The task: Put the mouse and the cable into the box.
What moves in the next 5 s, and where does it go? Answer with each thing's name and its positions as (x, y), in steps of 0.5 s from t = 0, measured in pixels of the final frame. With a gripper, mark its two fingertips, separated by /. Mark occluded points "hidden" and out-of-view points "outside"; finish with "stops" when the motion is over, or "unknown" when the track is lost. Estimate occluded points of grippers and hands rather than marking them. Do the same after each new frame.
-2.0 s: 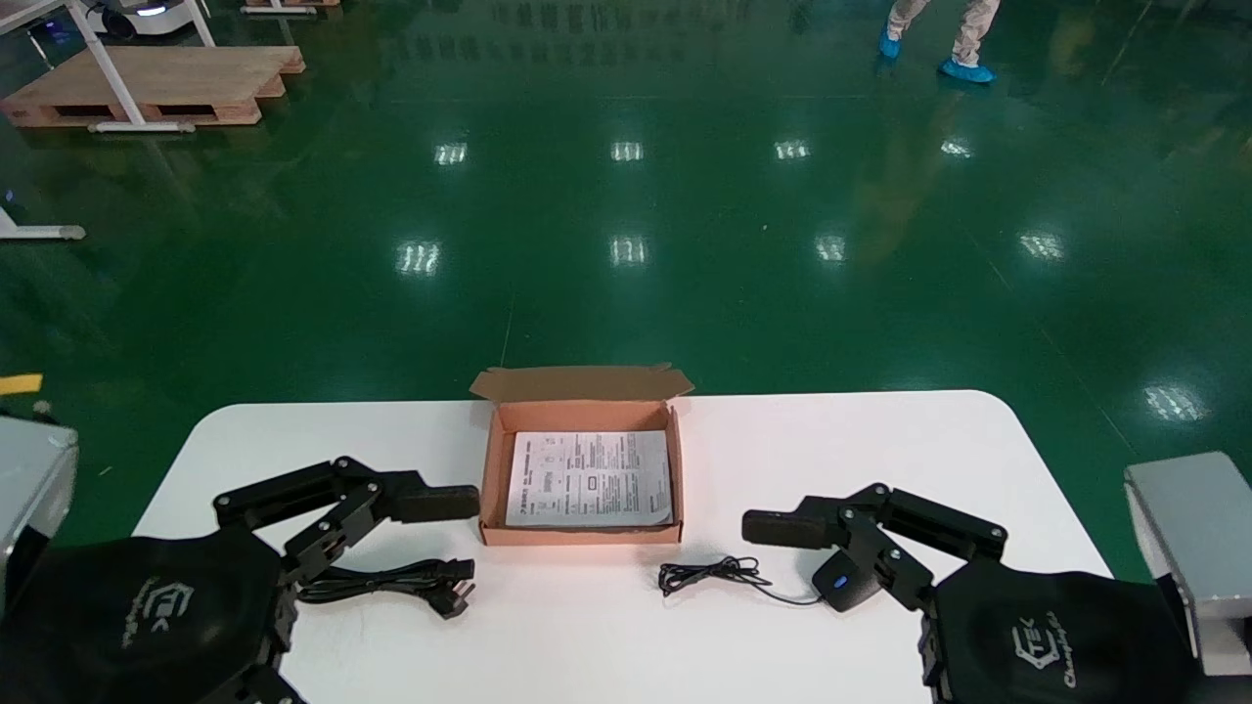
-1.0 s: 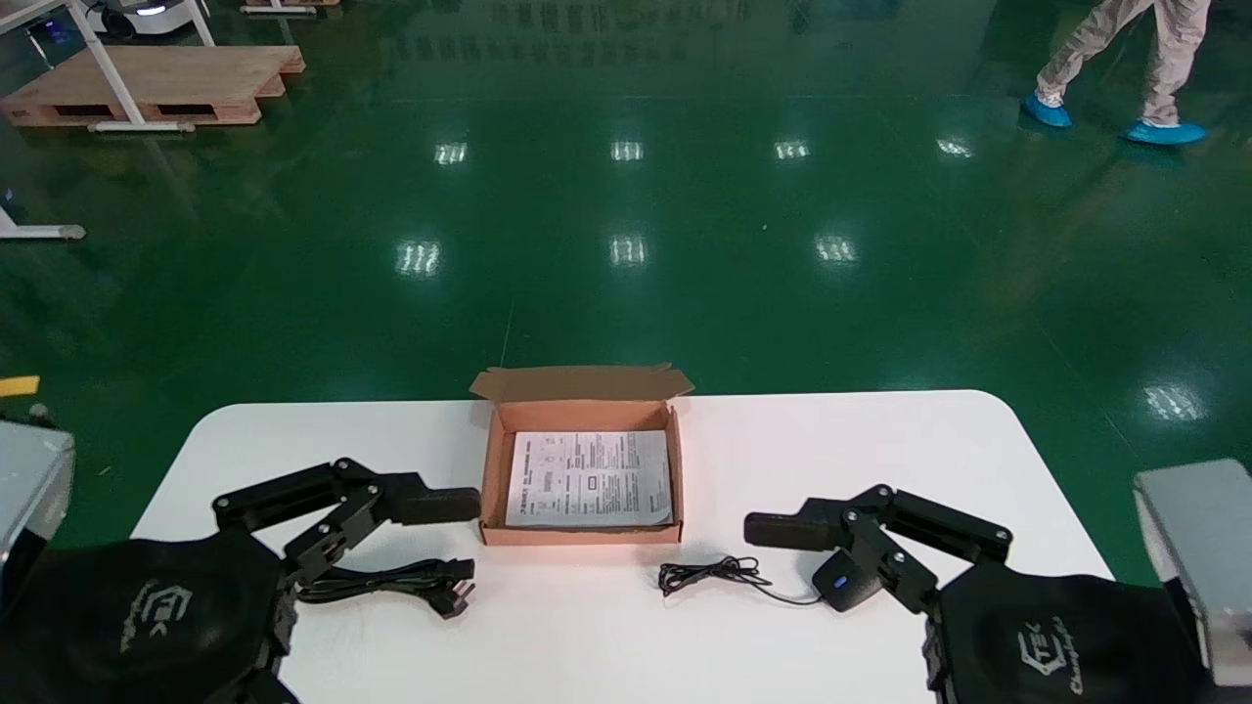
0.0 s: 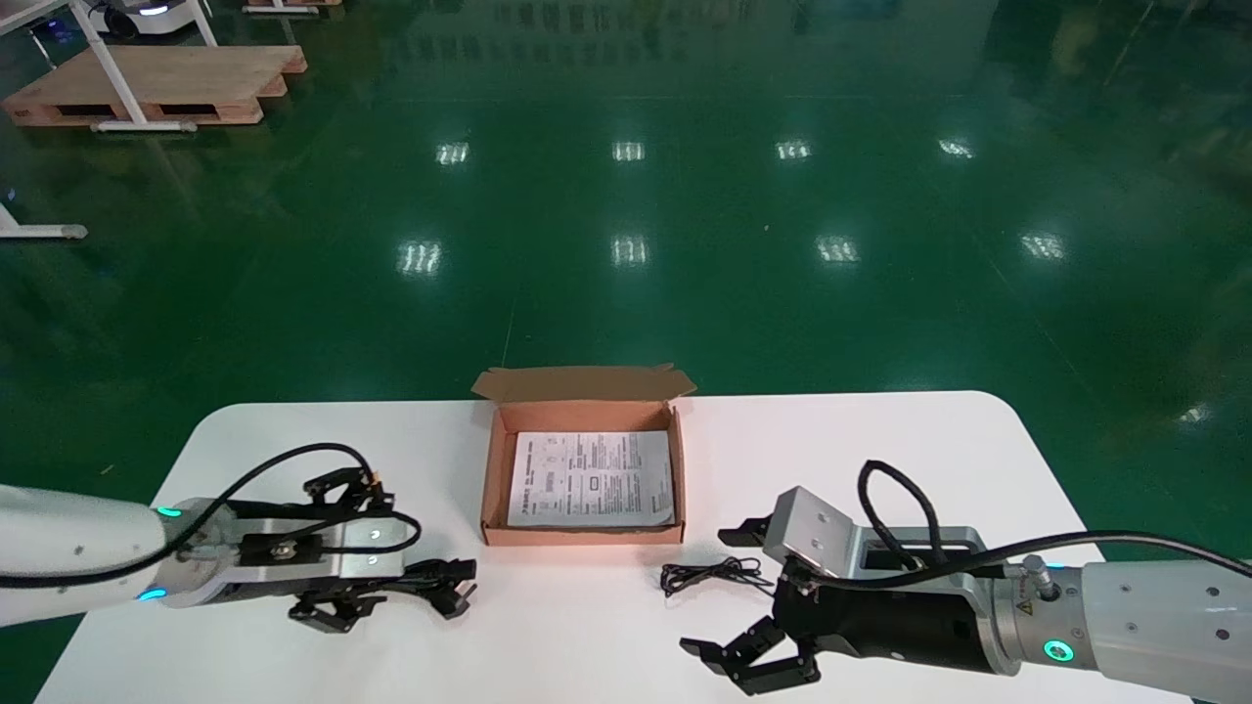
black power cable: (391, 585) (391, 585) (391, 585) (391, 585) (391, 585) (391, 585) (391, 585) (391, 585) (390, 588) (443, 519) (509, 432)
black wired mouse: hidden hidden (855, 573) (855, 573) hidden hidden hidden hidden hidden hidden (847, 207)
robot's left gripper: (393, 612)/(407, 530) (387, 616)/(401, 540) (376, 624)/(391, 548) (376, 625)/(391, 549) (376, 625)/(391, 549) (376, 624)/(391, 549) (379, 618)/(392, 555) (386, 602)/(392, 570) (389, 591)/(391, 580) (365, 512)/(366, 505) (481, 416)/(480, 409)
robot's right gripper: (704, 639)/(732, 552) (720, 645)/(749, 561) (704, 692)/(723, 606) (712, 637)/(727, 564) (713, 615)/(729, 545) (711, 615)/(728, 547) (711, 609)/(724, 553) (711, 595)/(718, 566) (713, 585)/(715, 577) (821, 522)/(823, 515) (940, 250)/(944, 243)

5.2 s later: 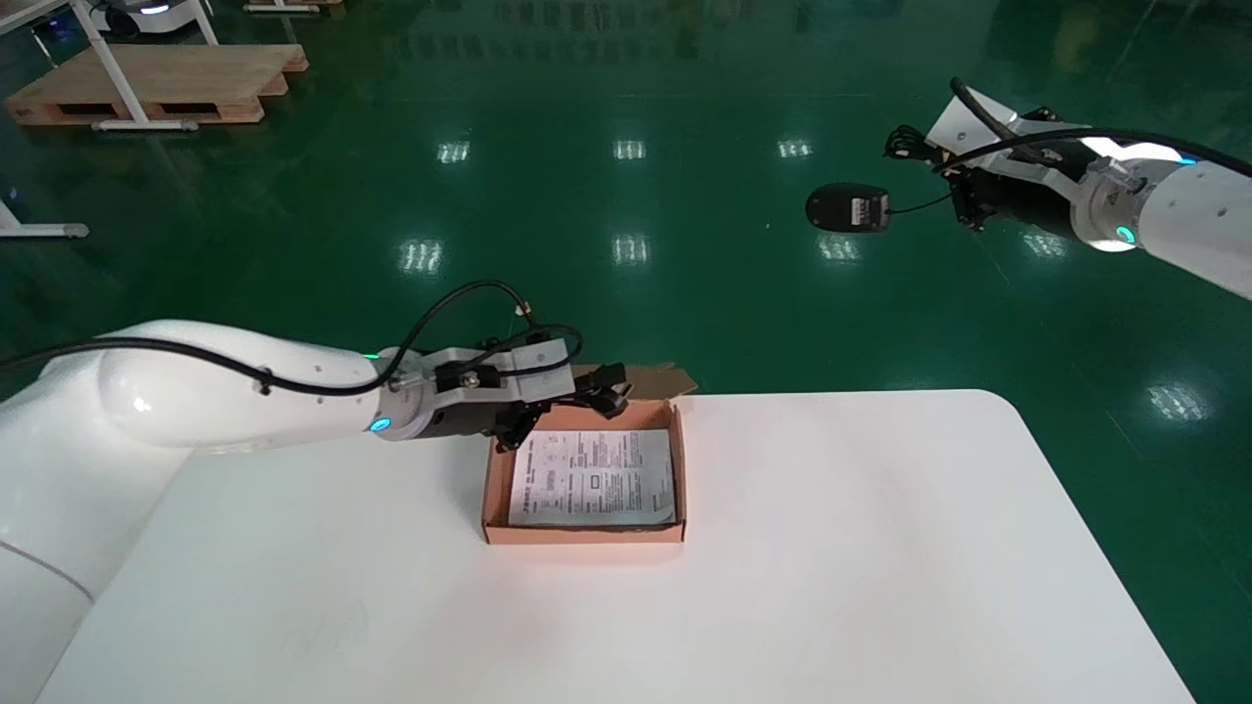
black power cable: (536, 397) (560, 411) (591, 428) (591, 444) (593, 465) stops
black wired mouse: (847, 207) (875, 270) (906, 309) (871, 280) (897, 304) (849, 303) (726, 368) (566, 461) (549, 491) (574, 498) (581, 501)
robot's left gripper: (530, 407)/(529, 400) (552, 407)/(551, 400) (593, 431)/(592, 424) (597, 443)/(597, 436) (588, 440)/(587, 424) (445, 373)/(426, 338) (399, 368)/(363, 318) (400, 370)/(360, 316) (400, 370)/(360, 316) (400, 370)/(360, 316) (406, 397)/(365, 345)
robot's right gripper: (943, 183)/(948, 177) (942, 177)/(946, 170) (942, 178)/(946, 171) (941, 178)/(946, 172) (940, 179)/(945, 173) (861, 206)/(865, 199) (678, 259)/(680, 252) (524, 359)/(524, 352) (552, 433)/(552, 426) (579, 439)/(579, 431) (574, 462)/(575, 439)

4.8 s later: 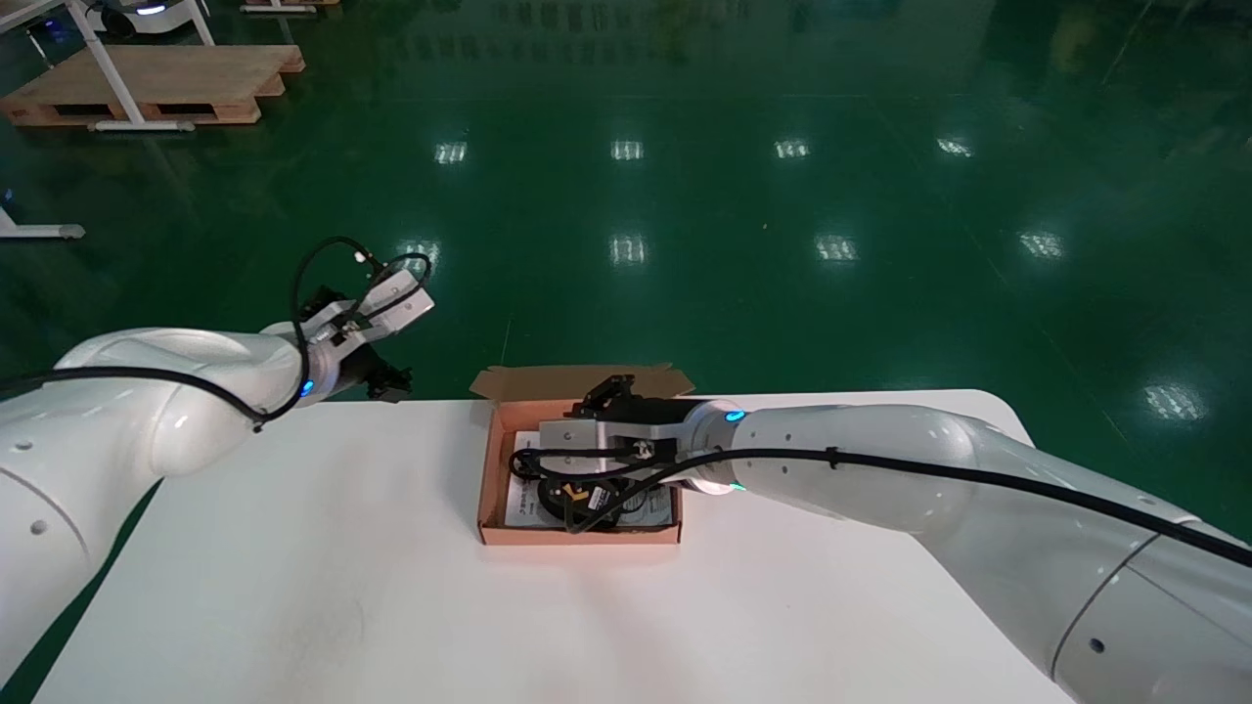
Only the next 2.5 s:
robot's left gripper: (400, 374)/(360, 320) (431, 461)/(388, 414) (493, 534)/(449, 490) (531, 555)/(494, 497) (498, 622)/(484, 499) outside/(442, 547)
robot's right gripper: (576, 444)/(575, 430) (569, 507)/(576, 464) (569, 555)/(597, 481) (611, 580)/(647, 483) (710, 667)/(729, 520) outside/(777, 565)

